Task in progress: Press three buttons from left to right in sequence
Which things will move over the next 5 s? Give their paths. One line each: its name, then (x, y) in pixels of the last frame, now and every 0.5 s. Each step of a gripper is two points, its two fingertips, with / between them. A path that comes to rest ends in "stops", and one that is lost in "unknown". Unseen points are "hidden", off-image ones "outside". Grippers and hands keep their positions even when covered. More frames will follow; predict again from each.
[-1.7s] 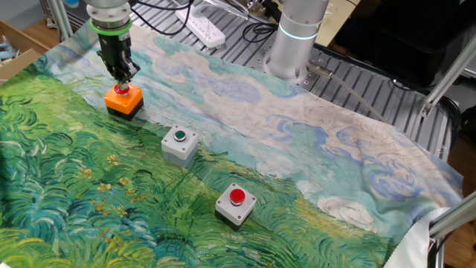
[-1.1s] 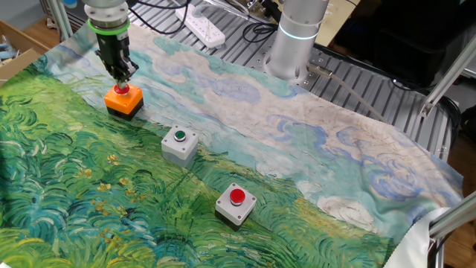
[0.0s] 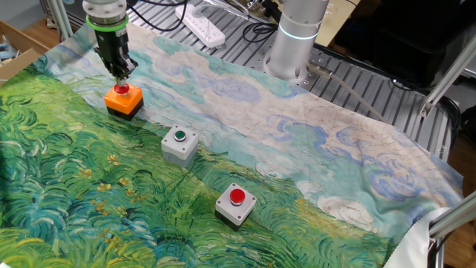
gripper: (123, 85)/(123, 85) (124, 85)/(124, 85) (130, 82)/(130, 82) (131, 85)/(131, 85) (134, 88)/(134, 88) (131, 90)/(131, 90) stops

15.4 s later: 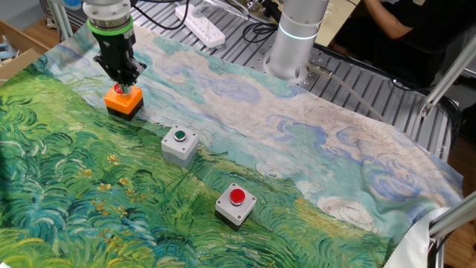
gripper: (128, 92)/(128, 92) (128, 92)/(128, 92) (129, 92)/(129, 92) (128, 92)/(128, 92) (129, 92)/(129, 92) (129, 92)/(129, 92) (137, 93)/(137, 93) (164, 98)/(164, 98) (178, 109)/(178, 109) (191, 116)/(191, 116) (183, 116)/(183, 116)

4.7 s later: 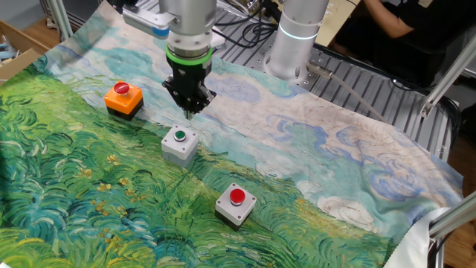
gripper: (190, 117)/(190, 117) (176, 118)/(176, 118) (181, 118)/(181, 118) (181, 124)/(181, 124) (182, 130)/(182, 130) (177, 132)/(177, 132) (179, 123)/(179, 123) (179, 123)/(179, 123) (181, 123)/(181, 123) (181, 126)/(181, 126) (182, 130)/(182, 130)

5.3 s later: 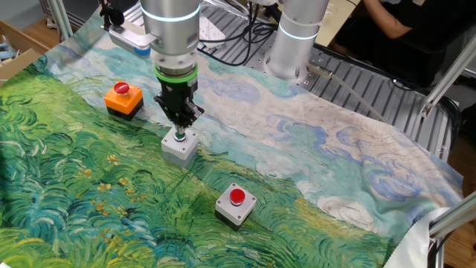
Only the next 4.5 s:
gripper: (182, 131)/(182, 131) (182, 135)/(182, 135) (181, 127)/(181, 127) (183, 122)/(183, 122) (190, 119)/(190, 119) (196, 127)/(196, 127) (201, 133)/(201, 133) (203, 137)/(203, 137) stops

